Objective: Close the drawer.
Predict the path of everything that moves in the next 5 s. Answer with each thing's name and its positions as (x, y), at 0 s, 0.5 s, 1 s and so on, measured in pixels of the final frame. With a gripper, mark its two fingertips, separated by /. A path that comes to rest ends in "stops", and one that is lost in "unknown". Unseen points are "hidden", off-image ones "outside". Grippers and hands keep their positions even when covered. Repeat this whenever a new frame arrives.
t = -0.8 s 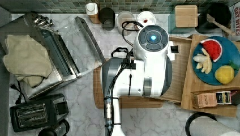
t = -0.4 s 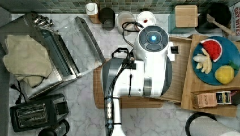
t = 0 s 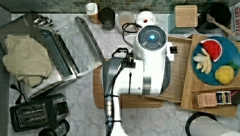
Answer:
wooden drawer: (170, 69) (170, 69) (170, 69) (170, 69) (170, 69) (170, 69) (173, 69) (178, 70) (193, 73) (203, 74) (206, 75)
gripper: (144, 66)/(141, 64) (143, 64)/(140, 62) (138, 60)/(135, 58) (134, 61)/(131, 60) (134, 65)/(131, 64) (132, 69)/(130, 68) (137, 68)/(134, 67) (143, 69)/(140, 68) (158, 71)/(155, 71) (174, 74)/(171, 74) (175, 74)/(172, 73)

